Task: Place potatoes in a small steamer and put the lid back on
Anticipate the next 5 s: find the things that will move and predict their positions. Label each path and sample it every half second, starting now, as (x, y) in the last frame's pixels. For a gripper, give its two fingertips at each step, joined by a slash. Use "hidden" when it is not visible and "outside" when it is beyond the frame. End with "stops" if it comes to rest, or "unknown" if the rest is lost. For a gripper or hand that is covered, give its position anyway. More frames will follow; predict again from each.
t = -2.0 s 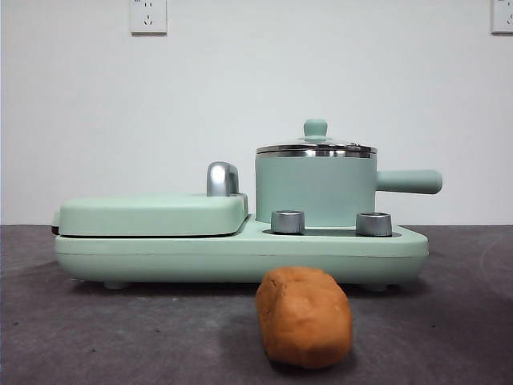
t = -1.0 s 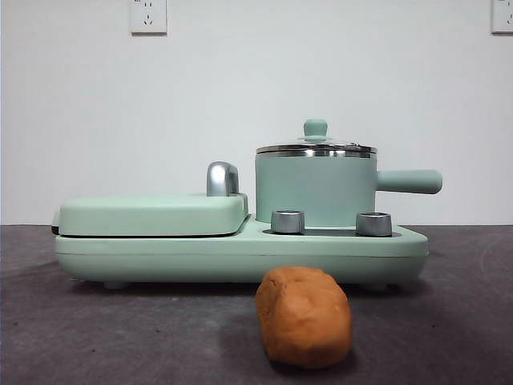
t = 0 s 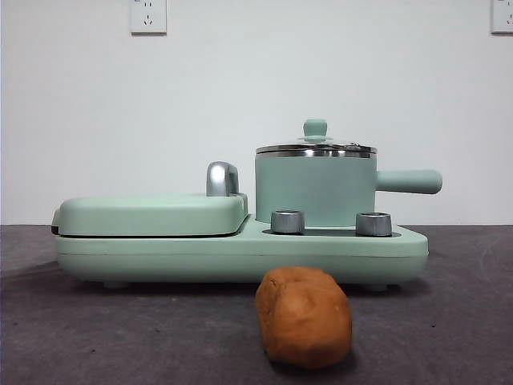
glass lid with green knob: (316, 142) (316, 142) (316, 142) (316, 142) (316, 142) (316, 142) (316, 139) (317, 116) (275, 72) (234, 60) (212, 64)
left gripper: outside outside (111, 32)/(141, 2) (213, 88)/(251, 57) (278, 118)/(320, 96) (297, 134)/(335, 122) (307, 131)/(334, 126) (308, 105)/(331, 100) (269, 58)/(290, 53) (227, 46)/(248, 42) (203, 49)/(227, 47)
right gripper: outside outside outside outside outside outside outside outside (389, 30)/(462, 98) (322, 143)/(410, 184) (252, 280)/(360, 295)

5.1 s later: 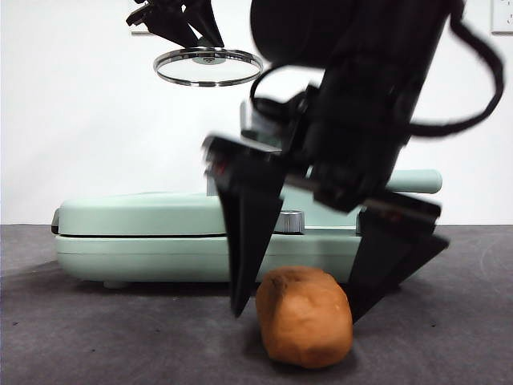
glass lid with green knob: (208, 65) (208, 65) (207, 65) (207, 65) (207, 65) (207, 65) (207, 65) (208, 66) (214, 66) (234, 63) (266, 75)
orange-brown potato: (304, 318) (304, 248) (316, 144) (327, 102) (309, 132) (311, 157) (312, 164) hidden hidden hidden hidden
left gripper: (199, 50)/(224, 47) (199, 50)/(223, 47) (198, 50)/(222, 47) (198, 50)/(222, 47) (198, 50)/(222, 47) (198, 50)/(222, 47) (198, 50)/(222, 47) (199, 51)/(223, 48) (206, 51)/(230, 48) (227, 46)/(250, 43) (259, 57)/(283, 54)
right gripper: (236, 316)/(350, 324) (260, 269)/(335, 253) (282, 164)/(345, 149) (302, 115)/(349, 107) (287, 141)/(327, 137) (291, 165)/(327, 160) (293, 171)/(326, 166) (293, 133)/(329, 137) (301, 30)/(338, 48) outside outside

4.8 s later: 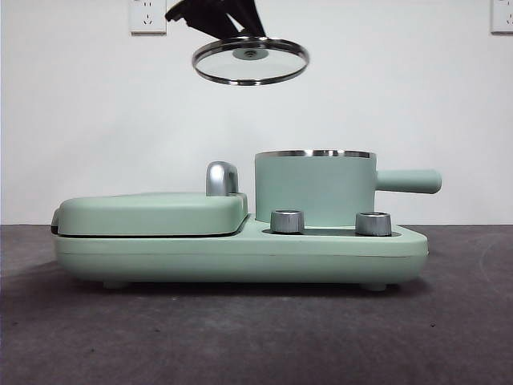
glass lid with green knob: (250, 60) (286, 93) (308, 120) (316, 134) (317, 140) stops
left gripper: (243, 42)/(266, 38) (279, 76)/(303, 73) (300, 107)/(324, 103) (307, 125)/(331, 119) (308, 132)/(332, 127) (306, 134)/(330, 130) (308, 133)/(332, 129) (312, 130)/(334, 126) (310, 130)/(332, 123) stops

